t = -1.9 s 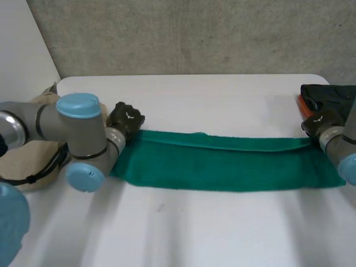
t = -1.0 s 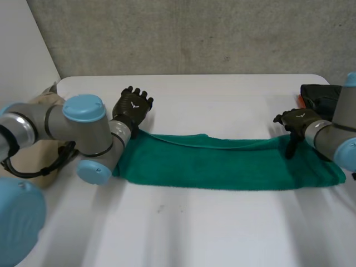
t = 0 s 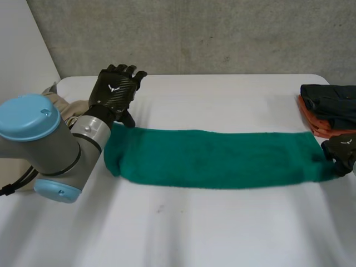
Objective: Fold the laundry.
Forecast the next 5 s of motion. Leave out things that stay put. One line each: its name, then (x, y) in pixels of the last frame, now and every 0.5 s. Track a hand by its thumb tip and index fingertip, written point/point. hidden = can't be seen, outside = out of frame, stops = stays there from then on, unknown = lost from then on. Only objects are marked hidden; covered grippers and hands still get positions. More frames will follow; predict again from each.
green towel: (221, 157) (255, 165) (228, 164) (229, 165) (211, 165) (199, 166) (199, 166) (198, 163) (194, 154) (211, 129) (293, 110)
left robot hand: (131, 125)/(145, 73) (124, 122)/(136, 66) (131, 138)/(144, 83) (168, 163)/(179, 116) (158, 160)/(168, 110) (167, 159)/(178, 108) (180, 149)/(195, 97) (182, 136)/(207, 82) (199, 145)/(238, 89) (209, 147)/(258, 86) (212, 142)/(260, 79)
right robot hand: (336, 172)/(325, 156) outside (189, 181)/(177, 168) (264, 181)/(251, 160) (235, 197)/(206, 164) (212, 186)/(188, 144) (228, 170)/(211, 123) (227, 168)/(208, 124) (215, 167)/(198, 138) (208, 145)/(200, 123) outside

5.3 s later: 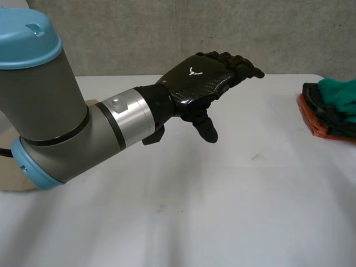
khaki shorts: (47, 141) (47, 141) (51, 135) (120, 144) (217, 172) (220, 181) (214, 174) (198, 158) (192, 161) (188, 160) (189, 154)
left robot hand: (214, 140)/(262, 75) (125, 95)/(139, 32) (67, 81)/(65, 38) (113, 125)/(121, 106) (182, 172)/(193, 142) (154, 193)/(165, 162) (135, 161)/(144, 135) (139, 96)/(149, 69) (166, 131)/(185, 80) (203, 185)/(224, 134) (212, 167)/(228, 139)
right robot hand: outside outside (299, 82)/(293, 35) (281, 130)/(263, 78) (290, 125)/(270, 74) (261, 136)/(236, 96) (248, 135)/(227, 108) (249, 125)/(239, 97) (260, 144)/(245, 104) (281, 171)/(255, 141) (269, 160)/(246, 134)

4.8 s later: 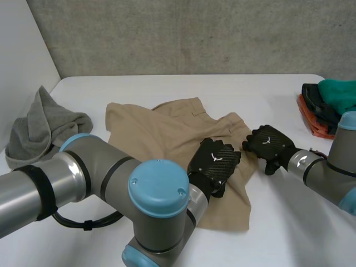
khaki shorts: (186, 159) (193, 147) (196, 135) (190, 122) (181, 104) (188, 144) (188, 144) (184, 136) (183, 136) (184, 139) (187, 141)
left robot hand: (220, 195)/(237, 164) (199, 125)/(213, 102) (184, 78)/(197, 59) (168, 61)/(181, 43) (113, 33)/(126, 16) (128, 67)/(115, 26) (155, 196)/(164, 156) (125, 179)/(133, 150) (112, 157)/(119, 131) (112, 147)/(118, 125) (112, 138)/(117, 121)
right robot hand: (269, 172)/(245, 147) (269, 143)/(247, 113) (274, 115)/(257, 88) (279, 84)/(269, 69) (251, 36)/(247, 18) (249, 72)/(243, 29) (257, 165)/(242, 141) (251, 170)/(236, 145) (258, 153)/(245, 133) (270, 145)/(255, 126) (282, 138)/(264, 119)

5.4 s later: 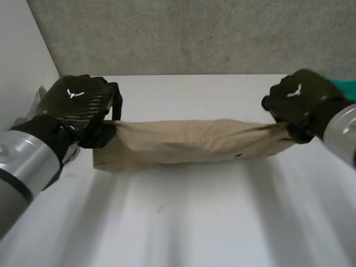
khaki shorts: (189, 143) (199, 71) (199, 86) (202, 174) (203, 196) (201, 193) (200, 188) (198, 184) (199, 190) (205, 180) (211, 149)
left robot hand: (112, 131)/(117, 118) outside (133, 117)/(140, 100) (128, 227)/(142, 210) (172, 168)/(201, 136) (160, 149)/(178, 126) (139, 177)/(150, 158) (131, 241)/(150, 208) (132, 266)/(149, 239) (144, 195)/(156, 173) (156, 118)/(163, 100)
right robot hand: (292, 133)/(271, 114) outside (250, 107)/(242, 93) (277, 205)/(260, 190) (271, 232)/(251, 213) (266, 231)/(246, 211) (264, 224)/(244, 203) (262, 211)/(242, 185) (274, 230)/(254, 207) (277, 190)/(261, 170) (260, 123)/(251, 105)

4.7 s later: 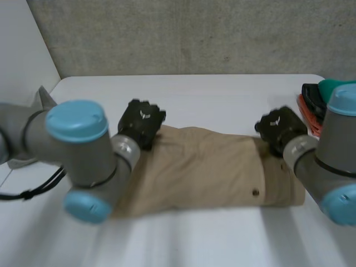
khaki shorts: (209, 170) (209, 151) (211, 153) (215, 155) (210, 163) (210, 169) (210, 171) (208, 167) (228, 128) (333, 44) (341, 97)
left robot hand: (150, 147)/(161, 125) (156, 123)/(168, 91) (157, 131)/(174, 78) (151, 135)/(167, 78) (162, 127)/(176, 69) (184, 146)/(195, 93) (190, 176)/(213, 123) (213, 148)/(266, 81) (212, 150)/(267, 83) (212, 131)/(266, 55) (211, 148)/(262, 79)
right robot hand: (273, 152)/(259, 132) (269, 144)/(258, 114) (294, 168)/(281, 133) (259, 168)/(247, 150) (205, 160)/(190, 126) (243, 151)/(228, 99) (240, 195)/(220, 150) (227, 208)/(208, 161) (218, 168)/(209, 146) outside outside

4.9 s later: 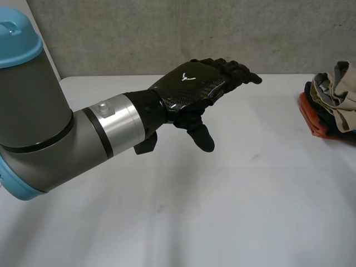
khaki shorts: (342, 97) (341, 97) (337, 108) stops
gray towel: hidden hidden (48, 132) (48, 132) (72, 97) (179, 164) (174, 149) (168, 134) (164, 109) (168, 80) (184, 159)
left robot hand: (210, 149)/(260, 81) (216, 145)/(270, 72) (97, 33)/(92, 0) (49, 132)/(54, 108) (78, 66)/(87, 49) (165, 142)/(176, 89) (138, 122)/(149, 83) (111, 102)/(121, 77) (83, 78)/(92, 65) (58, 77)/(67, 63) (60, 197)/(77, 179)
right robot hand: outside outside outside (269, 169)/(249, 120) (274, 162)/(254, 111) (274, 161)/(254, 110) (256, 126)/(240, 88) (238, 91)/(226, 65) (232, 61)/(223, 45) (272, 82)/(260, 66) (298, 195)/(278, 178)

